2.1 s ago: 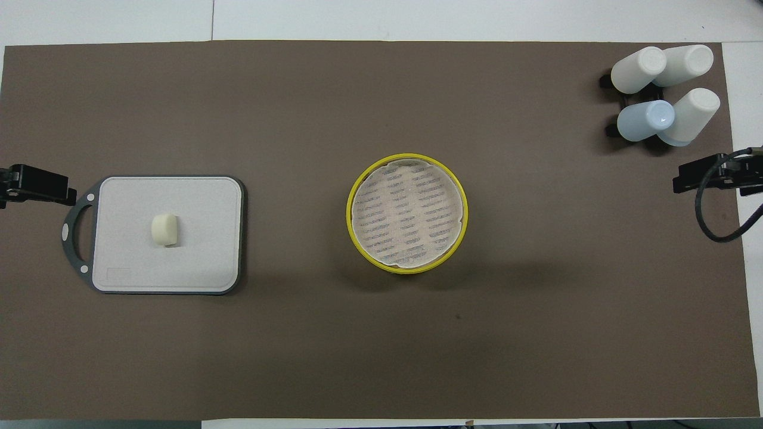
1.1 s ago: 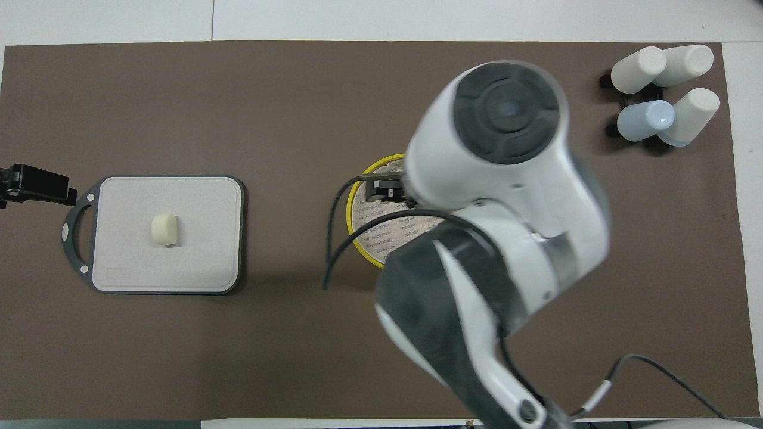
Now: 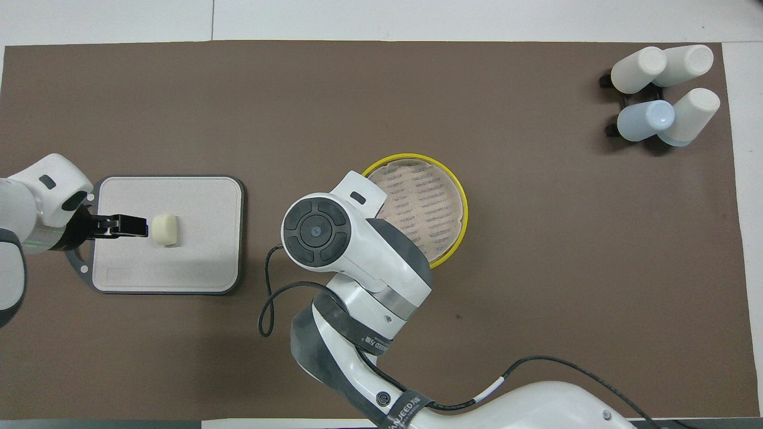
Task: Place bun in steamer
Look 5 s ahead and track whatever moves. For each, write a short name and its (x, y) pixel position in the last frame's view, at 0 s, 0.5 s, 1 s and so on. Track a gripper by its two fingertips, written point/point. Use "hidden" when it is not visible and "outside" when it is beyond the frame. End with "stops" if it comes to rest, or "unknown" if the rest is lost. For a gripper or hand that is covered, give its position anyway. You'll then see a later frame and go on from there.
small white bun: (166, 230) (166, 230) (166, 230) (162, 228) (164, 210) (251, 174) hidden hidden hidden (391, 212) hidden
yellow-rimmed steamer lid: (408, 212) (408, 212) (408, 212) (424, 204) (452, 188) (615, 133) (615, 135) (615, 136) (604, 140) (521, 158) (437, 182)
robot's left gripper: (144, 229)/(94, 233) (178, 231)/(135, 233) (180, 225)/(139, 228) (171, 224)/(155, 225) (158, 207)/(147, 209) (251, 157)/(238, 161) (387, 195)/(376, 199) (394, 206)/(382, 210) (395, 197)/(353, 211) (264, 169)/(212, 192) (109, 177)/(51, 190)
robot's right gripper: (367, 231)/(327, 239) (370, 230)/(340, 236) (368, 226)/(344, 230) (356, 227)/(352, 227) (426, 192)/(422, 193) (557, 164)/(553, 166) (576, 168)/(573, 170) (575, 168)/(571, 171) (573, 169)/(569, 171) (471, 171)/(466, 173) (356, 202)/(352, 202)

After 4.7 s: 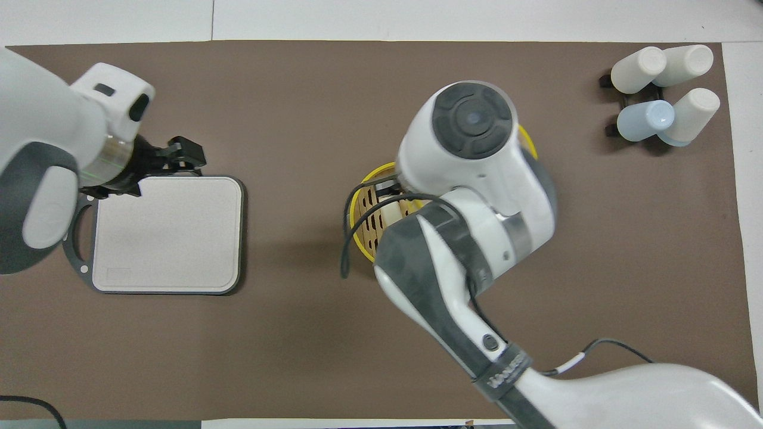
yellow-rimmed steamer lid: (475, 166) (421, 189) (416, 196) (411, 204) (409, 210) stops
robot's left gripper: (190, 169)/(134, 188) (104, 179)/(45, 191) (102, 180)/(43, 191) (82, 195)/(18, 205) (95, 195)/(33, 203) (92, 184)/(29, 192) (80, 181)/(14, 189) (77, 182)/(11, 189) (81, 192)/(15, 199) stops
robot's right gripper: (406, 190)/(402, 191) (362, 200)/(358, 201) (358, 209)/(354, 209) (357, 214)/(353, 215) (354, 224)/(350, 225) (358, 227)/(348, 229) (374, 213)/(346, 217) (522, 168)/(465, 172) (616, 194)/(554, 200) (647, 195)/(585, 201) (713, 190)/(650, 191)

